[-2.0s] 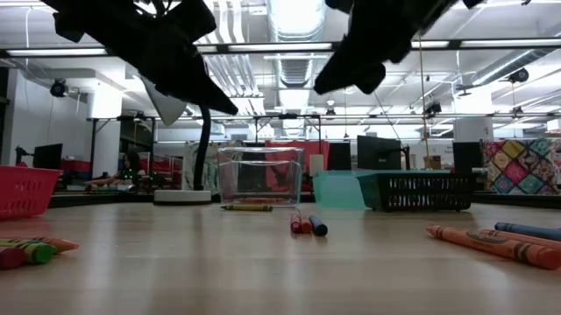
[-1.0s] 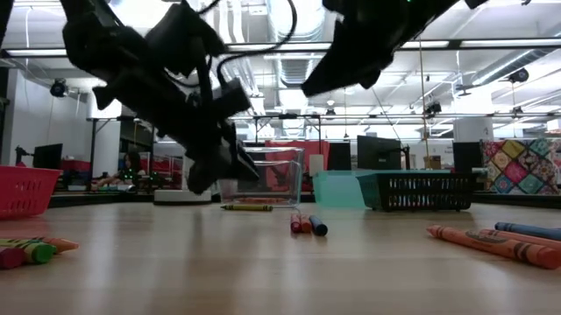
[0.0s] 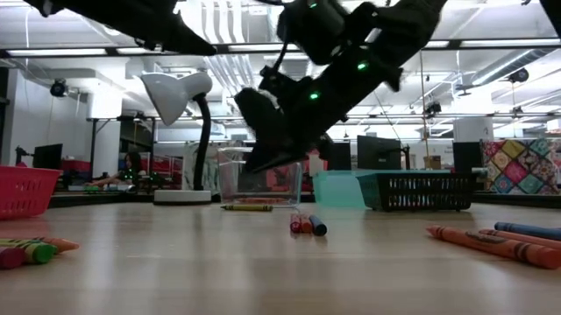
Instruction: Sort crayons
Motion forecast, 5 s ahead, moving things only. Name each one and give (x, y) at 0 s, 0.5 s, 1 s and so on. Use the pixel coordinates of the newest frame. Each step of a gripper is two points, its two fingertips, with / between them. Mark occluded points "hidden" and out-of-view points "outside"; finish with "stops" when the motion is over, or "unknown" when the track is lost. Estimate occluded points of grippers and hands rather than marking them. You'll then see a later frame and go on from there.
yellow crayon: (246, 207) (246, 207) (246, 207) (246, 207) (239, 208) (238, 208) (228, 210) (224, 209) (227, 209) (228, 195) (224, 171)
robot's left gripper: (211, 52)/(214, 52) (209, 56)/(212, 56) (208, 57)/(211, 58) (207, 60)/(210, 61) (206, 77)/(204, 77) (200, 94)/(198, 94) (205, 126)/(203, 128) (221, 170)/(224, 174) (220, 207)/(226, 214) (223, 213)/(223, 214) (195, 116)/(195, 116)
robot's right gripper: (251, 169)/(255, 170) (268, 196)/(269, 196) (270, 198)/(270, 198) (269, 208)/(269, 208) (268, 202)/(268, 202) (256, 208)/(256, 208) (245, 200)/(245, 200) (271, 169)/(271, 169) (281, 147)/(281, 147) (291, 152)/(291, 152) (305, 157)/(305, 157)

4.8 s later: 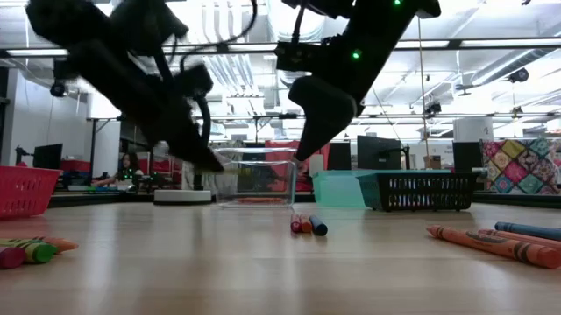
robot's left gripper: (219, 169)/(219, 169) (68, 90)/(68, 90) outside outside (13, 87)/(5, 84) (24, 147)/outside (56, 161)/(28, 170) (64, 167)/(41, 176) (73, 140)/(51, 142) (70, 176)/(48, 180) (61, 199)/(38, 204)
robot's right gripper: (303, 157)/(303, 157) (304, 157)/(304, 157) (304, 156)/(304, 156) (304, 158)/(304, 158) (307, 157)/(307, 157) (333, 158)/(333, 158) (402, 164)/(402, 164) (408, 166)/(408, 166) (387, 164)/(386, 164) (364, 162)/(364, 162) (359, 164)/(359, 164)

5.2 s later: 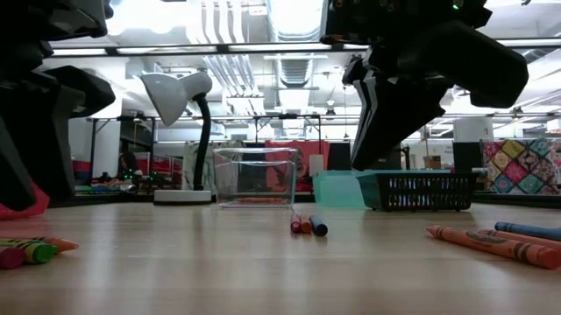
orange crayon: (32, 243) (32, 243) (41, 241) (48, 238) (43, 196) (160, 53) (180, 6) (179, 8) (180, 9) (185, 1) (192, 2)
robot's left gripper: (63, 198)/(30, 205) (64, 203)/(19, 213) (58, 227)/(14, 240) (53, 236)/(18, 248) (63, 215)/(61, 216) (183, 52)/(183, 52) outside outside outside outside outside
robot's right gripper: (359, 164)/(359, 164) (359, 164)/(359, 164) (358, 163)/(358, 163) (354, 164)/(354, 163) (344, 160)/(344, 160) (296, 152)/(296, 151) (230, 82)/(230, 82) outside outside outside outside

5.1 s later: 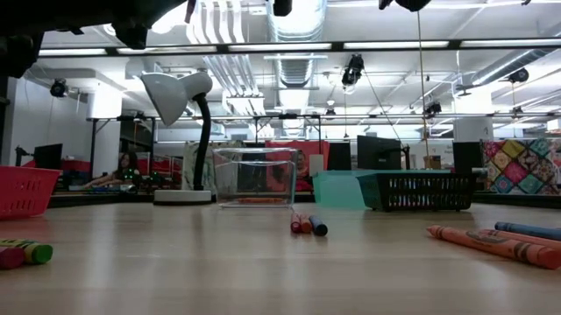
orange crayon: (193, 2) (198, 3) (202, 8) (229, 43) (259, 134) (260, 158) (260, 167) (259, 178) (257, 194) (259, 200) (259, 200)
robot's left gripper: outside outside outside (180, 34)/(189, 27) (175, 30)/(184, 25) (175, 33)/(185, 29) (175, 34)/(185, 30) (175, 35)/(185, 31) (175, 35)/(185, 31) (175, 36)/(185, 31) (194, 27)/(198, 15)
robot's right gripper: outside outside outside (223, 29)/(224, 29) (251, 121)/(252, 121) (252, 150)/(254, 150) (249, 147)/(250, 148) (257, 167)/(258, 168) (259, 181)/(262, 181) (252, 165)/(258, 165) (271, 102)/(274, 105)

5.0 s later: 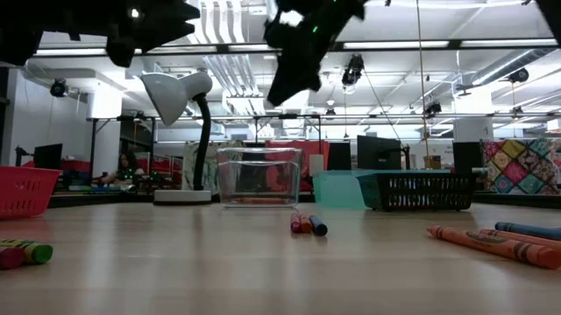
red crayon: hidden hidden hidden hidden hidden hidden hidden (558, 226) (503, 184) (434, 131) (366, 79)
robot's left gripper: (194, 27)/(198, 15) (230, 9)/outside (248, 20)/(255, 17) (243, 35)/(249, 34) (244, 28)/(249, 27) (241, 25)/(245, 24) (241, 25)/(244, 24) (241, 26)/(245, 24) (240, 25)/(244, 22) (240, 25)/(245, 22) (243, 21)/(248, 17)
robot's right gripper: (271, 102)/(274, 105) (362, 66)/(362, 75) (536, 150)/(539, 155) outside outside outside outside outside (507, 141)/(507, 141) (396, 83)/(397, 83) (356, 73)/(357, 73)

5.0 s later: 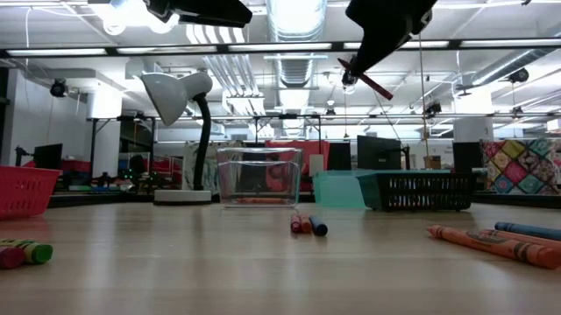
red crayon: (366, 79) (340, 77) (314, 75) (299, 83) (318, 108) (379, 140) (422, 164) (409, 168) (407, 177) hidden hidden
robot's left gripper: (243, 21)/(248, 17) (246, 14)/(251, 9) (237, 16)/(246, 14) (263, 51)/(267, 50) (259, 60)/(264, 59) (258, 60)/(264, 59) (259, 60)/(264, 58) (259, 57)/(264, 57) (250, 73)/(255, 76) (243, 80)/(249, 83) (244, 79)/(250, 82)
robot's right gripper: (356, 73)/(357, 73) (329, 77)/(329, 77) (300, 57)/(300, 58) (295, 76)/(295, 76) (301, 95)/(301, 95) (387, 145)/(387, 145) (408, 160)/(408, 160) (394, 163)/(393, 163) (393, 170)/(392, 169) (394, 171)/(394, 171) (387, 169)/(385, 168)

